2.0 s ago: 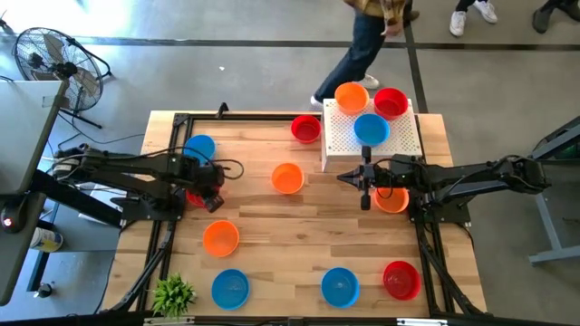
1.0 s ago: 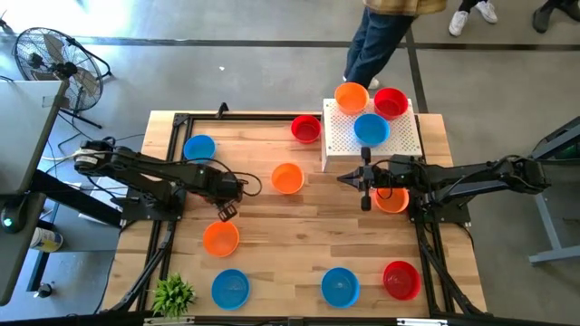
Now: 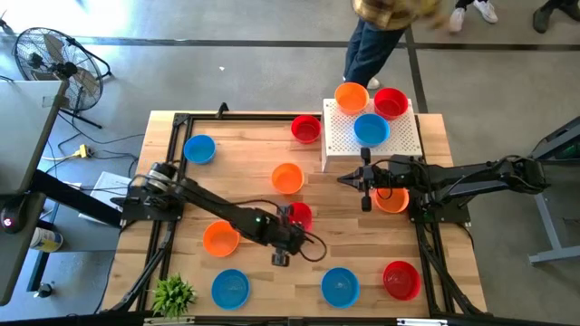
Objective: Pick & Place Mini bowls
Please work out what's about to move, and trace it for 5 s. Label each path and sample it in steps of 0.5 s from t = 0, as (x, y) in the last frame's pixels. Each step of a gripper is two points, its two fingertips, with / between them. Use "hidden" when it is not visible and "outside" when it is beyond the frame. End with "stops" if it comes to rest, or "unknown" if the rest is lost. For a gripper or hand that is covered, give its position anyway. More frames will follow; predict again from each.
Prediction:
red mini bowl: (296, 217) (298, 219) (297, 219) (297, 220) (296, 220) (296, 220) (298, 219) (302, 216) (311, 200) (348, 143) (369, 122)
robot's left gripper: (296, 235)/(296, 235) (298, 235)/(298, 238) (297, 235)/(297, 242) (286, 229)/(286, 229) (264, 196)/(264, 196) (260, 193)/(260, 193) stops
robot's right gripper: (337, 180)/(337, 180) (337, 180)/(337, 180) (337, 176)/(337, 176) (339, 168)/(339, 168) (333, 186)/(333, 186) (311, 231)/(310, 222) (308, 239)/(306, 234) (307, 235)/(307, 235) (309, 227)/(309, 227) (350, 147)/(350, 147) (383, 109)/(383, 109)

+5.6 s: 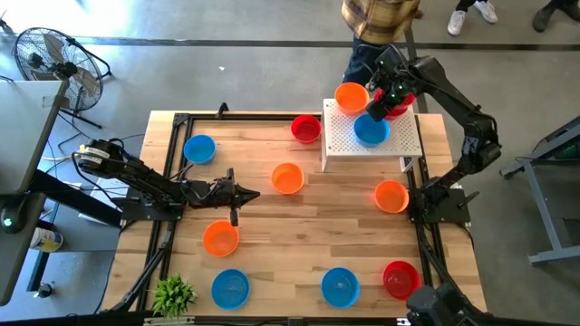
robot's right gripper: (383, 105)/(383, 105) (379, 107)/(379, 107) (377, 109)/(378, 108) (378, 109)/(381, 106) (377, 104)/(377, 104) (367, 130)/(367, 130) (357, 170)/(357, 169) (371, 200)/(375, 197) (378, 198)/(384, 196) (367, 206)/(370, 205) (341, 216)/(341, 215)

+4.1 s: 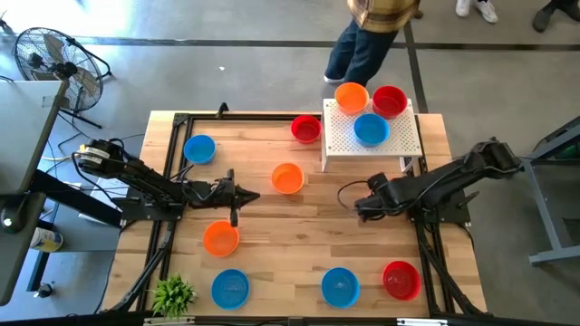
orange mini bowl: hidden hidden hidden (352, 205) (352, 205) (349, 204) (337, 203) (337, 152) (346, 101) (351, 92) (353, 96)
robot's right gripper: (375, 201)/(381, 198) (362, 207)/(362, 206) (339, 218)/(340, 217) (351, 207)/(358, 201) (361, 191)/(367, 187) (352, 197)/(355, 194) (347, 199)/(347, 199) (340, 147)/(340, 147) (362, 86)/(362, 86) (365, 87)/(365, 87) (368, 93)/(368, 93)

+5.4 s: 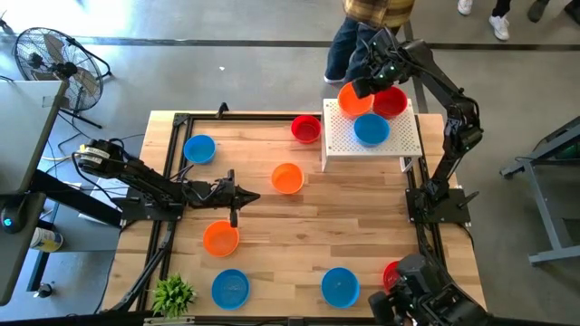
blue mini bowl: (230, 289) (230, 289) (230, 289) (230, 289) (230, 289) (230, 289) (230, 289) (230, 289) (241, 286) (243, 284) (246, 279)
robot's left gripper: (260, 196)/(260, 196) (260, 196)/(260, 196) (260, 196)/(260, 196) (260, 197)/(260, 197) (273, 210)/(273, 210) (253, 243)/(253, 243) (241, 264)/(239, 273) (240, 269)/(240, 271) (245, 266)/(245, 266) (244, 261)/(243, 268) (246, 266)/(246, 267)
robot's right gripper: (368, 92)/(369, 92) (367, 91)/(367, 91) (362, 96)/(362, 96) (353, 89)/(353, 89) (334, 130)/(334, 130) (335, 160)/(335, 160) (334, 165)/(334, 165) stops

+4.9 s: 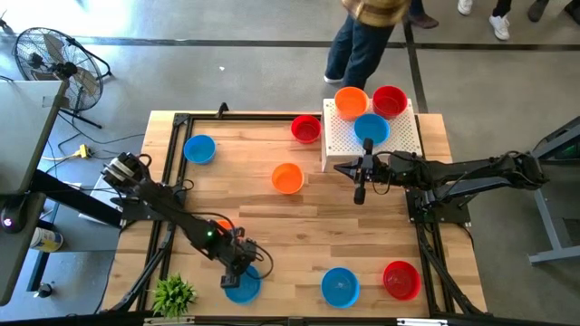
blue mini bowl: (242, 283) (260, 264) (283, 235) (288, 222) (289, 224) (291, 225) (294, 225) (300, 222) (312, 197) (322, 171) hidden
robot's left gripper: (245, 265)/(245, 265) (260, 244)/(260, 244) (285, 210)/(285, 210) (283, 204)/(283, 204) (286, 209)/(286, 209) (288, 210)/(288, 210) (291, 211)/(291, 212) (288, 194)/(290, 202) (280, 190)/(280, 190) stops
robot's right gripper: (334, 167)/(334, 167) (334, 167)/(334, 167) (337, 190)/(337, 190) (320, 226)/(318, 218) (309, 238)/(305, 232) (307, 236)/(303, 231) (305, 238)/(305, 237) (308, 237)/(308, 237) (316, 223)/(316, 223) (342, 166)/(342, 166) (368, 140)/(368, 140)

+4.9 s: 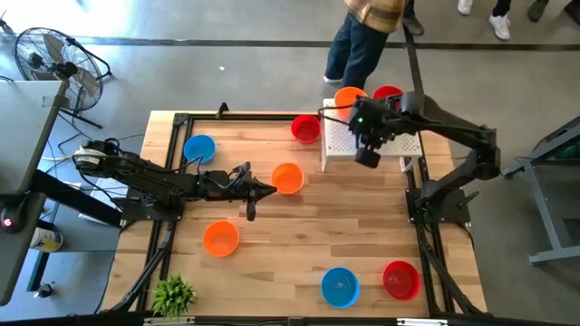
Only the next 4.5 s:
orange mini bowl: (287, 178) (287, 178) (287, 178) (287, 178) (287, 178) (287, 178) (287, 178) (287, 178) (294, 179) (303, 180)
robot's left gripper: (277, 189)/(277, 189) (277, 189)/(277, 189) (277, 190)/(277, 190) (277, 190)/(277, 190) (277, 190)/(277, 190) (277, 191)/(277, 191) (273, 187)/(273, 187) (272, 180)/(275, 184) (274, 175)/(278, 178) (288, 175)/(292, 178)
robot's right gripper: (364, 140)/(364, 140) (367, 141)/(367, 140) (364, 141)/(365, 140) (364, 143)/(365, 139) (364, 139)/(366, 135) (348, 166)/(348, 165) (338, 190)/(338, 189) (338, 200)/(338, 198) stops

